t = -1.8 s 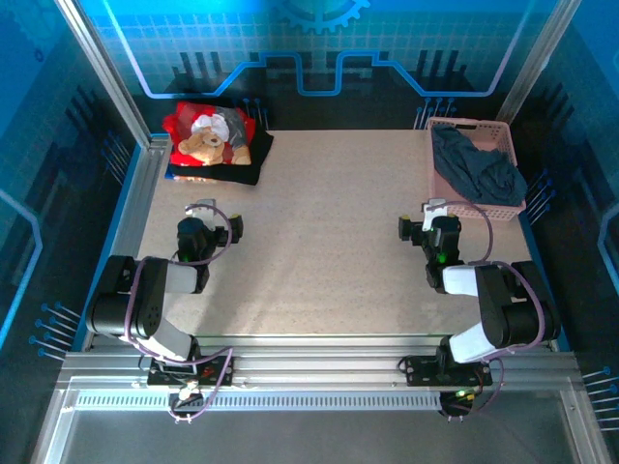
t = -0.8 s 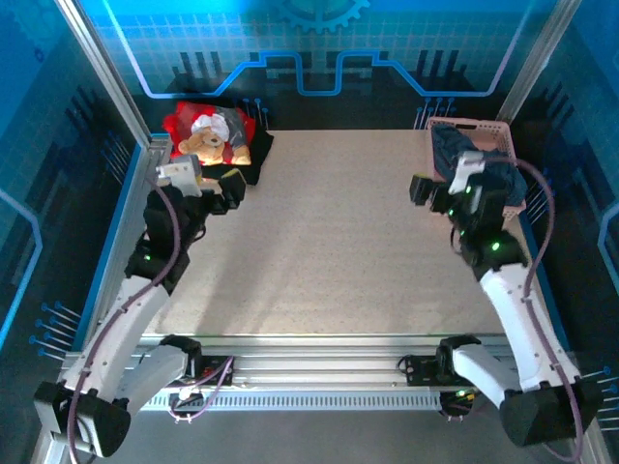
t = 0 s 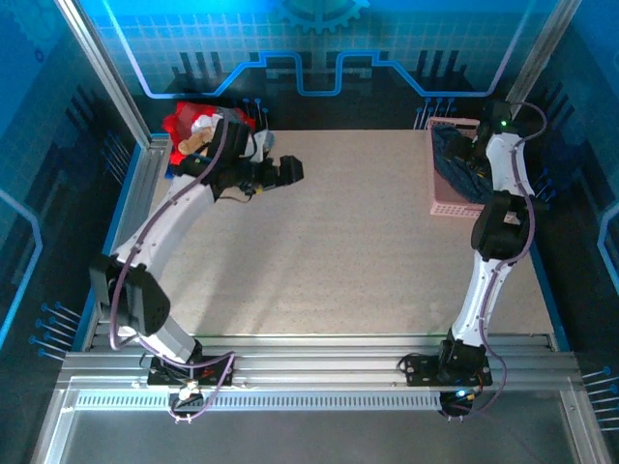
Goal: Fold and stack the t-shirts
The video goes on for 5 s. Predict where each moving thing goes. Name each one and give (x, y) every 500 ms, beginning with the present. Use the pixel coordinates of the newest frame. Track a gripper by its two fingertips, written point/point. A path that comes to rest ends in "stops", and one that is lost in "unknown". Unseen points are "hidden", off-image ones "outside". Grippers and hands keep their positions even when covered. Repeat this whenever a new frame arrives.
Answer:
blue t-shirt: (476, 171) (473, 168) (459, 146) (394, 159) (343, 180) (346, 218) stops
robot's left gripper: (273, 182)/(301, 174) (240, 190)/(266, 176) (221, 182)/(247, 166) (221, 157)/(247, 142) (214, 172)/(241, 158) (275, 228)/(303, 223) (308, 251)/(326, 246) (326, 233)/(343, 229) (332, 235)/(347, 233) (333, 246)/(334, 246) (319, 204)/(321, 203)
robot's right gripper: (449, 159)/(476, 173) (455, 165)/(470, 175) (455, 129)/(456, 130) (389, 26)/(389, 26) (330, 160)/(346, 166) (381, 190)/(409, 200) (387, 252)/(413, 265) (385, 248)/(402, 261) (383, 238)/(396, 249) (388, 241)/(388, 241) (391, 217)/(391, 217)

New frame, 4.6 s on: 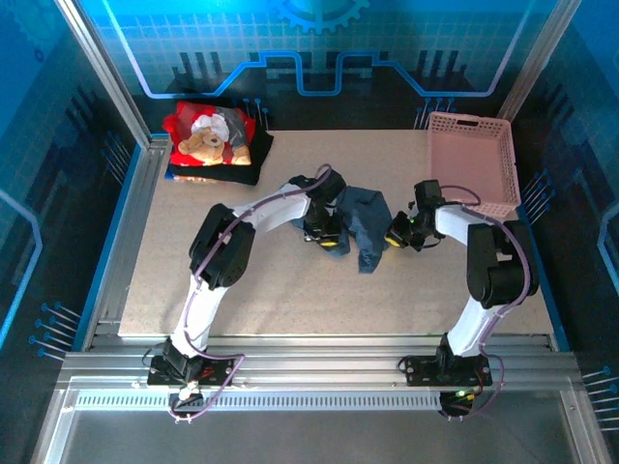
blue t-shirt: (346, 218) (345, 217) (345, 217) (344, 216) (333, 201) (321, 178) (333, 199) (339, 237) (335, 240) stops
robot's left gripper: (331, 243)/(331, 243) (324, 209)/(333, 207) (336, 249)/(351, 252) (337, 251)/(339, 251) (286, 158)/(287, 158) (208, 121)/(208, 121) (249, 158)/(249, 158) (226, 224)/(237, 216) (315, 235)/(343, 234) (366, 260)/(393, 262) (370, 268)/(394, 273)
robot's right gripper: (388, 239)/(388, 239) (391, 219)/(391, 219) (390, 225)/(390, 226) (389, 227)/(389, 227) (400, 184)/(400, 185) (452, 129)/(453, 129) (448, 160)/(448, 161) (410, 183)/(410, 183) (404, 186)/(418, 195) (417, 206)/(435, 216) (408, 213)/(425, 223)

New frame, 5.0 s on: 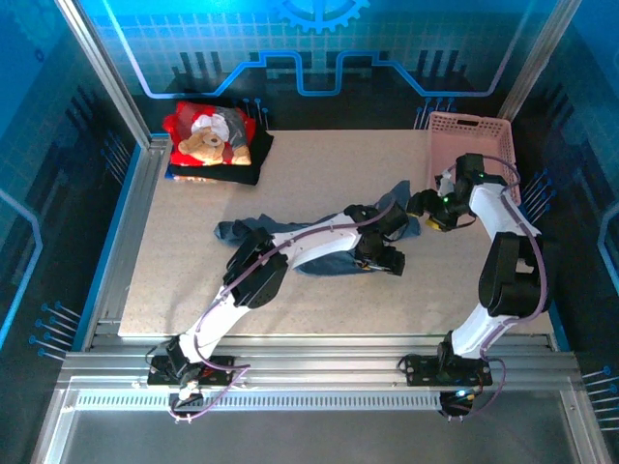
blue t-shirt: (335, 240) (335, 240) (323, 234) (305, 246) (295, 259) (294, 258) (296, 253) (290, 184) (298, 172) (309, 178) (312, 172)
robot's left gripper: (370, 268)/(394, 273) (368, 268)/(368, 268) (315, 230)/(315, 230) (254, 266)/(254, 266) (248, 302)/(248, 301) (246, 299)/(246, 299) (240, 283)/(240, 283) (201, 150)/(202, 150) (170, 79)/(170, 79) (143, 39)/(144, 39) (231, 27)/(231, 26)
robot's right gripper: (408, 213)/(425, 223) (405, 213)/(420, 224) (401, 207)/(416, 217) (396, 202)/(412, 212) (337, 190)/(352, 188) (331, 215)/(344, 210) (337, 208)/(337, 208) (424, 98)/(424, 98) (489, 89)/(489, 89) (505, 87)/(506, 87) (455, 76)/(455, 76)

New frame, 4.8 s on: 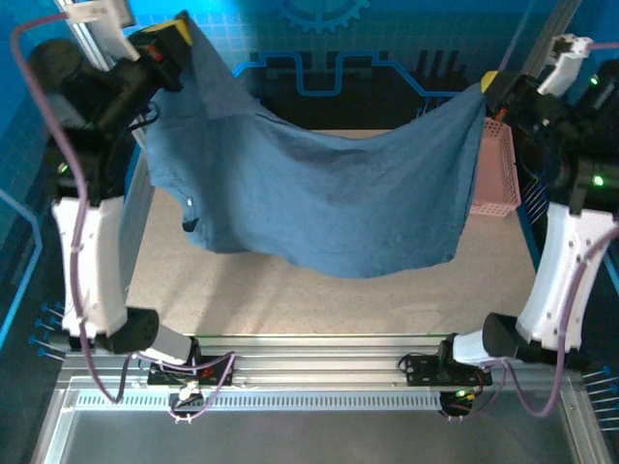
blue t-shirt: (315, 182) (308, 158) (300, 133) (301, 144) (315, 208) (322, 234) stops
robot's left gripper: (181, 23)/(182, 23) (238, 28)/(239, 28) outside (234, 195)/(234, 195) (217, 282)/(217, 281) (190, 271)/(210, 241) (201, 283)/(221, 255) (213, 316)/(227, 293) (216, 314)/(222, 296) (213, 303)/(216, 290) (216, 290)/(216, 290)
robot's right gripper: (487, 78)/(488, 79) (445, 44)/(445, 44) (463, 12)/(463, 12) (426, 182)/(426, 182) (428, 271)/(429, 271) (432, 249)/(450, 269) (417, 259)/(435, 278) (413, 275)/(432, 294) (412, 273)/(430, 291) (410, 274)/(429, 291) (416, 279)/(432, 293)

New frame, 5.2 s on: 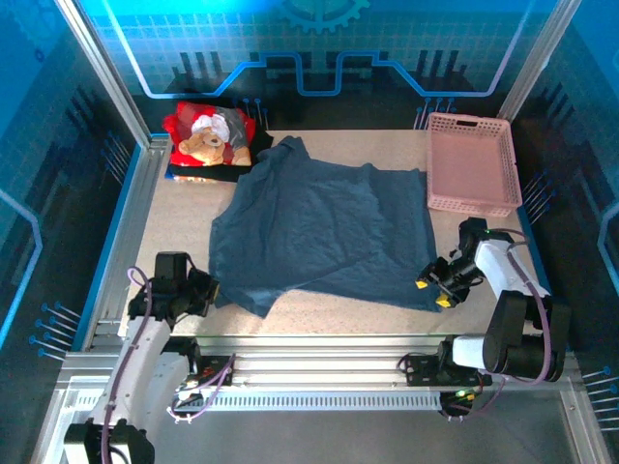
blue t-shirt: (322, 234) (323, 230) (324, 226) (325, 223) (327, 212) (328, 207) (328, 206) (328, 206) (328, 206) (327, 213) (325, 230)
robot's left gripper: (216, 287)/(216, 287) (220, 276)/(220, 275) (217, 272)/(217, 272) (213, 267)/(213, 267) (229, 214)/(229, 213) (242, 185)/(242, 185) (247, 179)/(248, 179) (234, 188)/(258, 170) (227, 243)/(242, 223) (238, 236)/(238, 235) (221, 277)/(223, 275)
robot's right gripper: (421, 286)/(436, 300) (423, 294)/(438, 307) (433, 297)/(434, 298) (439, 289)/(440, 290) (441, 258)/(441, 259) (439, 241)/(439, 241) (437, 233)/(438, 234) (425, 214)/(448, 224) (408, 251)/(430, 263) (418, 255)/(423, 257) (419, 285)/(422, 287)

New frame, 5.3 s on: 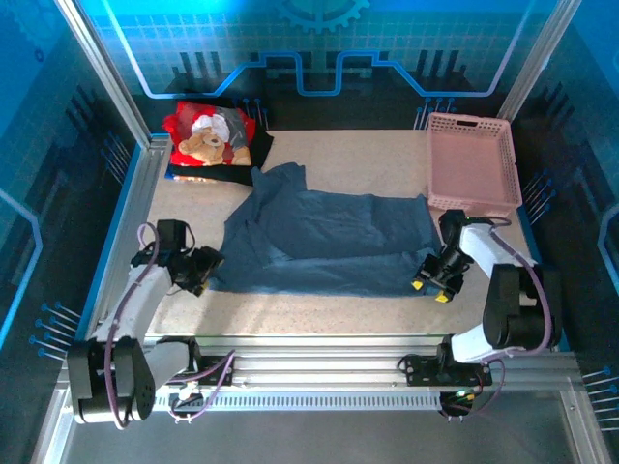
robot's left gripper: (207, 282)/(220, 263) (236, 242)/(253, 225) (261, 253)/(277, 242) (262, 271)/(273, 260) (268, 267)/(268, 266) (276, 235)/(276, 235) (256, 281)/(268, 268) (262, 272)/(270, 261) (258, 271)/(267, 259) (262, 262)/(270, 252) (262, 264)/(270, 255)
robot's right gripper: (419, 287)/(435, 297) (411, 249)/(431, 260) (393, 253)/(421, 264) (382, 241)/(410, 245) (379, 241)/(407, 245) stops

